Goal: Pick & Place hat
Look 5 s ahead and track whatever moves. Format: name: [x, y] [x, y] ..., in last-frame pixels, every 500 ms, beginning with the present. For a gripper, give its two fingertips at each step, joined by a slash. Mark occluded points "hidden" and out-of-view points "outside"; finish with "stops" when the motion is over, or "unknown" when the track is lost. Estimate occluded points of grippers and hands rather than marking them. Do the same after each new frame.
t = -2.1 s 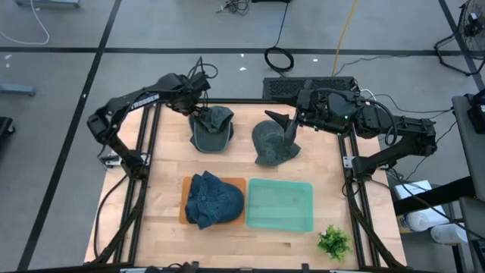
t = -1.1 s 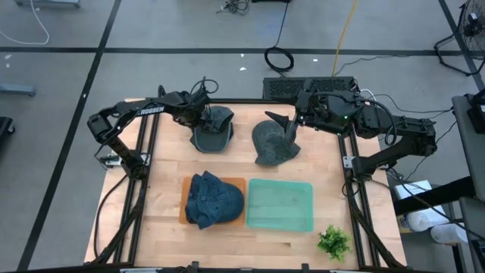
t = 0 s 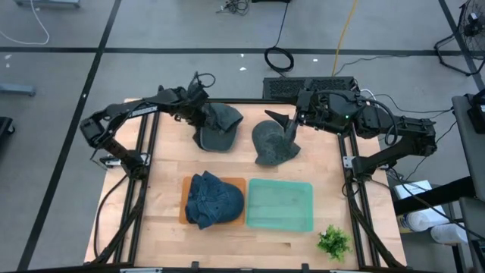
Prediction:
dark gray baseball cap: [220, 126] [214, 103] [203, 84] [202, 72] [223, 72] [239, 83] [247, 98] [248, 99] [249, 99] [269, 107] [286, 117]
robot's left gripper: [205, 125]/[205, 125] [198, 105]/[198, 105] [186, 93]/[187, 93] [183, 79]/[183, 80] [197, 77]/[197, 77] [212, 82]/[212, 82] [225, 94]/[225, 94] [225, 95]/[226, 95] [225, 95]/[226, 95] [225, 92]/[231, 100] [208, 78]/[222, 89]
robot's right gripper: [265, 111]/[271, 98] [263, 116]/[267, 107] [263, 113]/[265, 105] [267, 102]/[265, 99] [272, 94]/[273, 81] [268, 94]/[273, 79] [266, 99]/[271, 83] [264, 103]/[267, 92] [267, 97]/[267, 96] [281, 86]/[281, 86] [292, 97]/[292, 97]

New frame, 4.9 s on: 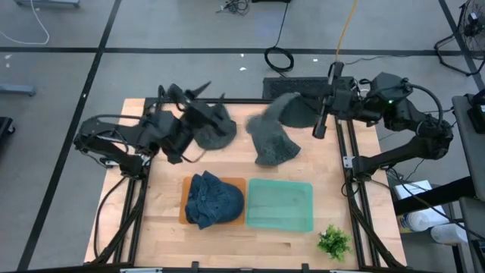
dark gray baseball cap: [285, 114] [294, 136] [299, 171] [292, 186] [283, 199] [276, 209] [275, 207] stops
robot's left gripper: [211, 81]/[225, 92] [210, 78]/[222, 90] [226, 98]/[227, 111] [227, 100]/[228, 111] [227, 101]/[229, 113] [227, 99]/[229, 109] [227, 97]/[228, 106] [227, 97]/[228, 106] [226, 93]/[228, 102] [227, 96]/[228, 105] [227, 97]/[228, 107]
robot's right gripper: [291, 95]/[291, 94] [296, 117]/[296, 117] [301, 149]/[300, 149] [295, 171]/[295, 171] [286, 184]/[286, 184] [275, 207]/[275, 207] [274, 211]/[273, 211] [282, 211]/[281, 211] [288, 210]/[285, 208] [297, 215]/[289, 207] [287, 186]/[285, 170]

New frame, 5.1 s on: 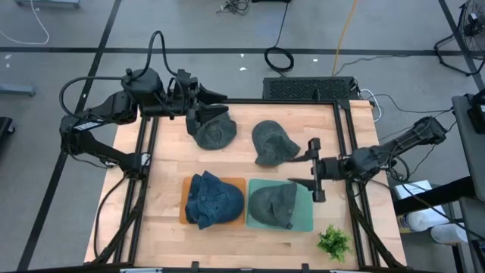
dark gray baseball cap: [214, 127] [214, 127] [214, 127] [214, 127] [214, 127] [214, 127] [214, 127] [214, 127] [214, 127] [214, 112] [214, 88]
robot's left gripper: [227, 97]/[228, 107] [227, 97]/[228, 107] [227, 97]/[228, 107] [225, 95]/[227, 105] [201, 95]/[208, 100] [178, 100]/[189, 103] [184, 117]/[193, 117] [192, 123]/[201, 121] [200, 124]/[201, 124] [203, 116]/[204, 116] [201, 91]/[201, 91]
robot's right gripper: [287, 179]/[286, 163] [288, 154]/[292, 140] [288, 120]/[295, 108] [269, 94]/[278, 84] [255, 90]/[264, 82] [255, 91]/[263, 82] [255, 92]/[263, 83] [255, 92]/[262, 82] [254, 95]/[262, 84] [254, 97]/[261, 86] [257, 97]/[263, 88]

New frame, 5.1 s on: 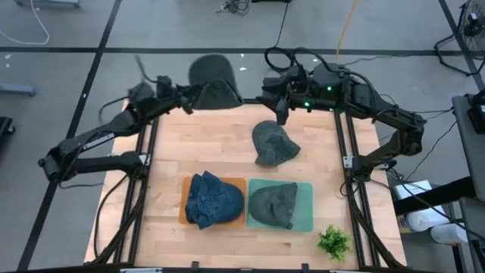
dark gray baseball cap: [214, 83] [197, 93] [184, 107] [190, 97] [202, 98] [217, 103] [235, 111] [277, 125] [285, 139] [283, 157] [276, 176]
robot's left gripper: [200, 85]/[200, 86] [181, 87]/[181, 87] [167, 94]/[167, 94] [168, 87]/[168, 87] [196, 87]/[196, 87] [197, 88]/[197, 88] [202, 86]/[198, 93] [220, 127]/[214, 131] stops
robot's right gripper: [257, 98]/[262, 90] [256, 99]/[260, 90] [245, 107]/[248, 90] [231, 114]/[233, 96] [229, 120]/[231, 103] [232, 113]/[232, 112] [256, 101]/[256, 101] [289, 95]/[289, 95] [299, 111]/[299, 111] [295, 134]/[295, 134] [282, 155]/[282, 155]

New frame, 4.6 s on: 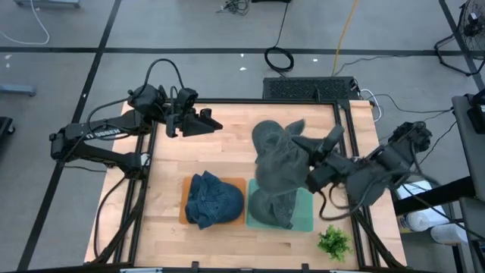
dark gray baseball cap: [283, 161] [274, 180] [271, 190] [271, 195] [271, 200] [273, 208] [274, 212] stops
robot's right gripper: [292, 139]/[292, 139] [279, 159]/[279, 159] [275, 169]/[275, 169] [278, 175]/[278, 175] [277, 188]/[277, 188] [271, 200]/[271, 200] [272, 208]/[272, 206] [279, 216]/[278, 207] [290, 225]/[287, 213] [301, 223]/[297, 209] [302, 197]/[301, 183]

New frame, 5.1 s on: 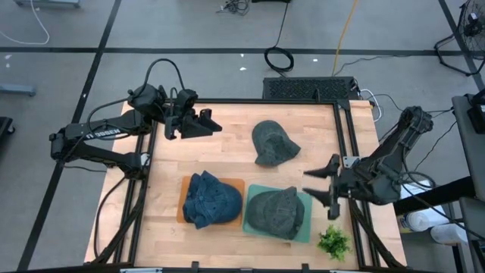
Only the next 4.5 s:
robot's left gripper: [221, 130]/[212, 133] [221, 130]/[212, 133] [223, 125]/[214, 130] [204, 105]/[194, 111] [186, 109]/[173, 116] [183, 113]/[170, 119] [182, 115]/[169, 121] [179, 121]/[165, 127] stops
robot's right gripper: [302, 188]/[303, 174] [316, 133]/[327, 123] [326, 96]/[339, 92] [304, 82]/[319, 75] [284, 88]/[291, 77] [270, 112]/[271, 100] [270, 136]/[268, 126] [273, 143]/[270, 133] [273, 137]/[272, 136] [276, 137]/[276, 137]

